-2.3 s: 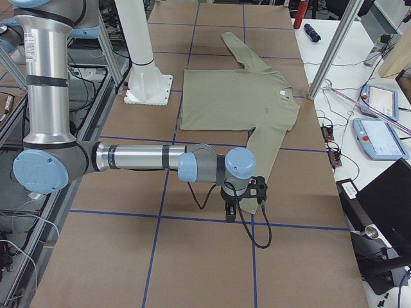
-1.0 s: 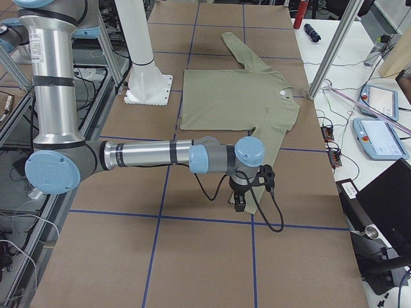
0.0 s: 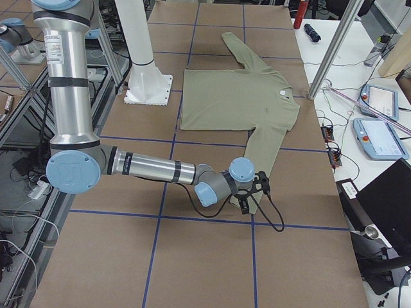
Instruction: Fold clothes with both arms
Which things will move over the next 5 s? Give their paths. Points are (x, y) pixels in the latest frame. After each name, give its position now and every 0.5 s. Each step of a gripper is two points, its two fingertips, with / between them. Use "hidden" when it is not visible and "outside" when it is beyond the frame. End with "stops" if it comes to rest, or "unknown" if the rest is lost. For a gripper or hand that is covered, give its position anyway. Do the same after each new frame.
olive green long-sleeve shirt: (243, 109) (243, 109) (243, 109) (243, 109) (243, 109) (243, 109) (243, 109) (243, 108) (242, 106) (242, 104) (240, 99)
robot's right gripper: (239, 190)/(244, 209) (244, 194)/(249, 212) (244, 195)/(249, 213) (243, 196)/(248, 214) (243, 198)/(247, 214) (244, 203)/(245, 210) (245, 204)/(245, 205) (247, 188)/(247, 189) (258, 155)/(258, 155) (265, 112)/(265, 113) (264, 66)/(264, 67)

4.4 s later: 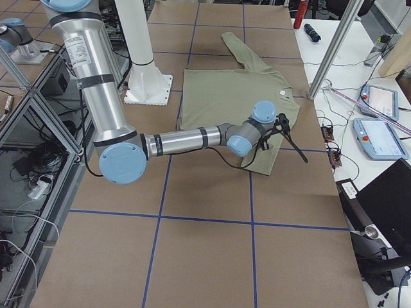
olive green long-sleeve shirt: (242, 105) (240, 100) (239, 96) stops
robot's left gripper: (244, 2)/(240, 5) (244, 2)/(239, 6) (244, 2)/(239, 6) (244, 2)/(239, 6) (245, 1)/(241, 5) outside/(242, 4) (244, 2)/(242, 7) (233, 15)/(233, 19) (229, 24)/(230, 29) (227, 29)/(229, 35) (226, 32)/(228, 38)
robot's right gripper: (264, 118)/(264, 119) (265, 72)/(265, 73) (253, 52)/(253, 53) (249, 60)/(249, 60) (250, 48)/(251, 52) (249, 43)/(251, 53) (252, 53)/(252, 64) (253, 80)/(252, 92) (246, 101)/(247, 114) (244, 104)/(246, 117) (244, 104)/(246, 117)

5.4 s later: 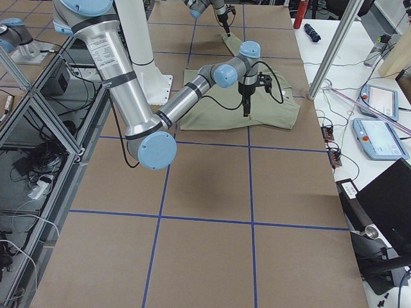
robot's left gripper: (226, 33)/(228, 38) (226, 33)/(228, 38) (227, 34)/(228, 37) (228, 36)/(228, 36) (229, 37)/(229, 37) (239, 41)/(239, 42) (252, 44)/(252, 44) (263, 47)/(263, 47) (257, 71)/(257, 71) (254, 88)/(254, 88) (246, 100)/(247, 100)
robot's right gripper: (244, 103)/(246, 116) (244, 102)/(245, 116) (244, 102)/(245, 115) (244, 102)/(245, 116) (244, 102)/(246, 115) (243, 108)/(244, 122) (237, 128)/(238, 143) (232, 142)/(233, 158) (230, 147)/(231, 163) stops

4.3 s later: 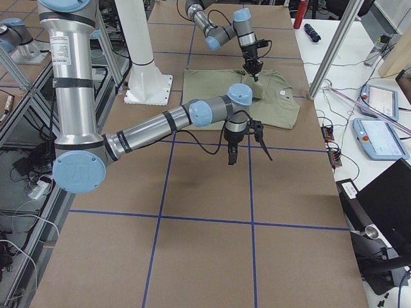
robot's left gripper: (255, 83)/(255, 83) (251, 95)/(251, 95) (242, 104)/(246, 103) (239, 99)/(247, 99) (236, 83)/(241, 85) (226, 60)/(226, 64) (223, 51)/(220, 57) (223, 51)/(220, 57) (222, 50)/(219, 56) stops
robot's right gripper: (230, 147)/(231, 164) (230, 147)/(231, 164) (231, 147)/(232, 163) (232, 145)/(233, 161) (231, 137)/(230, 153) (218, 130)/(215, 146) (200, 122)/(197, 136) (190, 120)/(186, 132) (187, 120)/(182, 133) stops

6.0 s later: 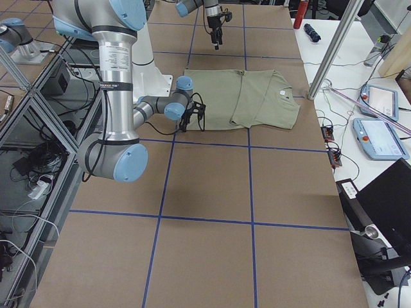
robot's left gripper: (220, 46)/(216, 51) (220, 46)/(216, 51) (220, 46)/(216, 50) (218, 47)/(216, 52) (204, 56)/(203, 62) (191, 63)/(191, 70) (189, 66)/(189, 74) (187, 68)/(187, 75) (187, 70)/(187, 76) stops
robot's right gripper: (188, 123)/(185, 131) (187, 124)/(184, 131) (185, 127)/(185, 127) (188, 122)/(188, 122) (191, 115)/(190, 116) (194, 112)/(193, 112) stops

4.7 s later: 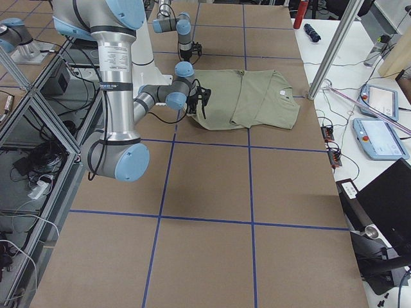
olive green long-sleeve shirt: (241, 99) (241, 99) (240, 98) (235, 96) (232, 96) (229, 96) (232, 97) (238, 98) (244, 99) (247, 99) (248, 98)
robot's left gripper: (187, 71)/(187, 75) (187, 72)/(187, 73) (187, 68)/(187, 69) (185, 61)/(185, 62) (179, 52)/(179, 52) (178, 52)/(178, 52) (194, 50)/(194, 51) (214, 49)/(214, 50) (233, 49)/(234, 50) (252, 52)/(253, 52) (262, 57)/(262, 57)
robot's right gripper: (195, 113)/(195, 113) (195, 112)/(195, 113) (194, 111)/(194, 111) (185, 111)/(185, 112) (170, 106)/(170, 106) (170, 104)/(169, 104) (195, 103)/(195, 103) (228, 100)/(228, 100) (251, 100)/(251, 101) (260, 104)/(260, 105) (263, 109)/(263, 109)

